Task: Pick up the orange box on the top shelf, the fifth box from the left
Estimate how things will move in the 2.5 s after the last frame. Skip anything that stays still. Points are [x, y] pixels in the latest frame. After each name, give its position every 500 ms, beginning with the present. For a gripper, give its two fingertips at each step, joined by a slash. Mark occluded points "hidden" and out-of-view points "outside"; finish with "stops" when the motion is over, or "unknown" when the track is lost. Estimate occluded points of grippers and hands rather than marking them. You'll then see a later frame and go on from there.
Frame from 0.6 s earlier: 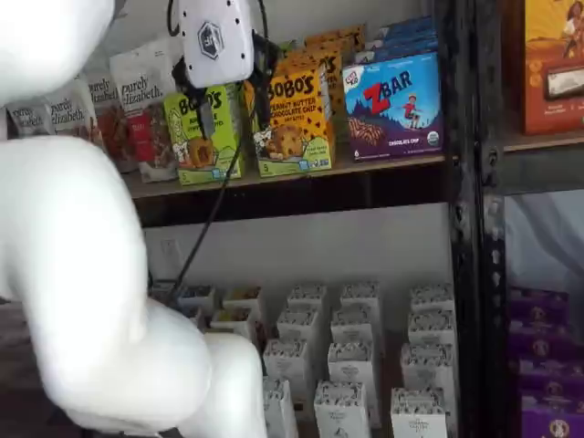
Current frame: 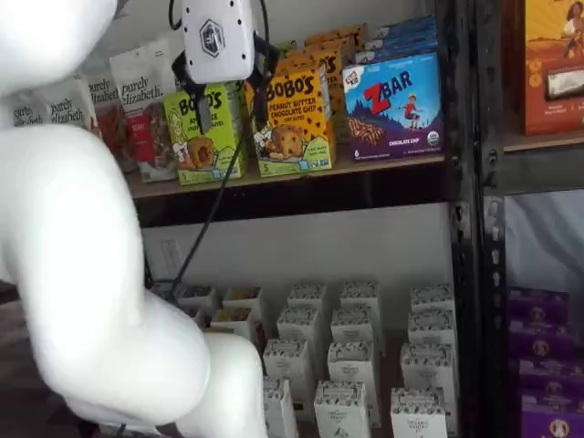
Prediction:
robot gripper: [206, 132]/[262, 122] [216, 111]/[270, 102] [221, 90]/[275, 80] [230, 79]/[281, 67] [237, 72]/[288, 57] [245, 66]/[294, 50]

